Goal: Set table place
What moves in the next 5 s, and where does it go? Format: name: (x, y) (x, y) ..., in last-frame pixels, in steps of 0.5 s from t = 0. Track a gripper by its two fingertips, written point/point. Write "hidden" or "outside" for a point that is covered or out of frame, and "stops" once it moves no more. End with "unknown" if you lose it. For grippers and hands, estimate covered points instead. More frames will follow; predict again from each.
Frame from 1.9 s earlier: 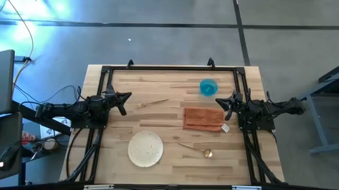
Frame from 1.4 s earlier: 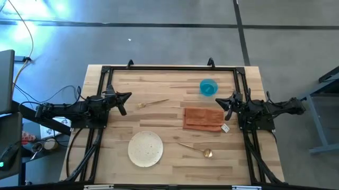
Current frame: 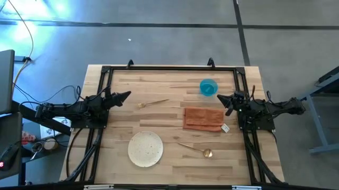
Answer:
gold fork: (153, 103) (153, 103) (153, 103) (153, 103) (152, 103) (152, 103) (151, 103) hidden hidden (176, 121) (176, 121)
robot's left gripper: (131, 92)/(131, 92) (137, 96)/(137, 96) (153, 101)/(154, 102) (155, 98)/(156, 103) (152, 101)/(153, 105) (152, 102)/(152, 105) (154, 105)/(154, 105) (165, 111)/(165, 111) (172, 117)/(172, 117) (176, 122)/(176, 122) (176, 123)/(176, 123)
robot's right gripper: (217, 95)/(217, 95) (221, 90)/(221, 90) (220, 91)/(220, 91) (221, 92)/(221, 92) (222, 91)/(222, 91) (222, 91)/(222, 91) (222, 91)/(222, 91) (222, 90)/(222, 90) (222, 90)/(222, 90) (220, 92)/(220, 91) (220, 92)/(220, 91)

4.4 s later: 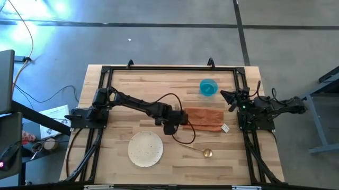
robot's left gripper: (176, 122)/(176, 122) (175, 122)/(175, 122) (177, 122)/(175, 123) (166, 114)/(166, 114) (166, 117)/(166, 117) (173, 115)/(173, 115) (172, 109)/(172, 109) (178, 112)/(178, 112) (179, 128)/(179, 128) (175, 127)/(175, 127) (171, 123)/(171, 123)

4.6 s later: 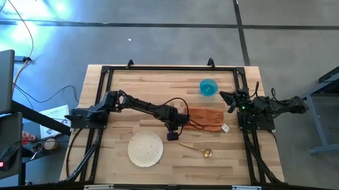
white speckled plate: (145, 149) (145, 149) (145, 149) (145, 149) (145, 149) (145, 149) (147, 148) (151, 148) (154, 147) (152, 140) (149, 131)
robot's left gripper: (174, 127)/(174, 127) (170, 117)/(170, 117) (166, 105)/(166, 105) (162, 111)/(162, 111) (144, 124)/(145, 126) (135, 133)/(139, 137) (136, 135)/(140, 138) (140, 136)/(140, 136) (144, 134)/(144, 134) (146, 132)/(146, 132) (133, 115)/(133, 115)
robot's right gripper: (220, 92)/(220, 92) (219, 93)/(220, 93) (219, 93)/(219, 93) (219, 93)/(219, 93) (218, 95)/(219, 94) (218, 95)/(219, 95) (219, 94)/(219, 93) (219, 93)/(220, 93) (216, 96)/(216, 96) (206, 105)/(206, 105) (210, 96)/(210, 96)

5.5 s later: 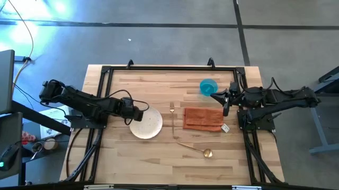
white speckled plate: (146, 122) (146, 122) (148, 122) (153, 120) (158, 119) stops
robot's left gripper: (133, 114)/(133, 114) (123, 121)/(123, 121) (128, 127)/(128, 127) (133, 124)/(133, 124) (132, 123)/(132, 123) (139, 111)/(139, 111) (134, 108)/(134, 108) stops
robot's right gripper: (211, 95)/(211, 95) (211, 93)/(211, 93) (211, 92)/(211, 92) (211, 92)/(211, 92) (211, 93)/(211, 93) (191, 102)/(191, 102) (173, 107)/(173, 107) (172, 105)/(172, 105) (173, 106)/(173, 106) (173, 107)/(173, 107) (176, 107)/(176, 107)

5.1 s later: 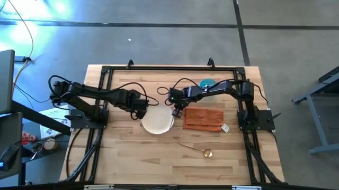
gold fork: (175, 115) (179, 114) (181, 115) (181, 117) stops
robot's right gripper: (177, 107)/(177, 107) (180, 106)/(180, 106) (178, 104)/(178, 104) (185, 120)/(185, 120) (181, 120)/(181, 120) (182, 118)/(182, 118) (183, 117)/(183, 117) (180, 117)/(180, 117) (182, 117)/(182, 117) (180, 118)/(180, 118) (184, 111)/(184, 111)

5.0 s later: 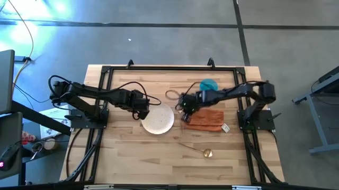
blue plastic cup: (208, 88) (208, 88) (208, 88) (208, 88) (202, 94) (197, 99) (194, 101) (192, 103) (190, 105) (181, 103) (169, 101)
robot's left gripper: (136, 107)/(136, 107) (137, 107)/(137, 107) (139, 107)/(139, 107) (139, 107)/(139, 107) (142, 107)/(142, 107) (171, 111)/(171, 113) (184, 108)/(181, 114) (186, 107)/(183, 112) (183, 110)/(182, 111) (176, 111)/(176, 111) (163, 118)/(163, 118)
robot's right gripper: (184, 111)/(184, 111) (210, 85)/(212, 84) (213, 82)/(218, 79) (212, 88)/(214, 87) (206, 88)/(206, 88) (201, 94)/(201, 94) (199, 97)/(199, 97) (195, 99)/(195, 99) (193, 99)/(193, 99) (194, 96)/(195, 94) (214, 74)/(218, 70)

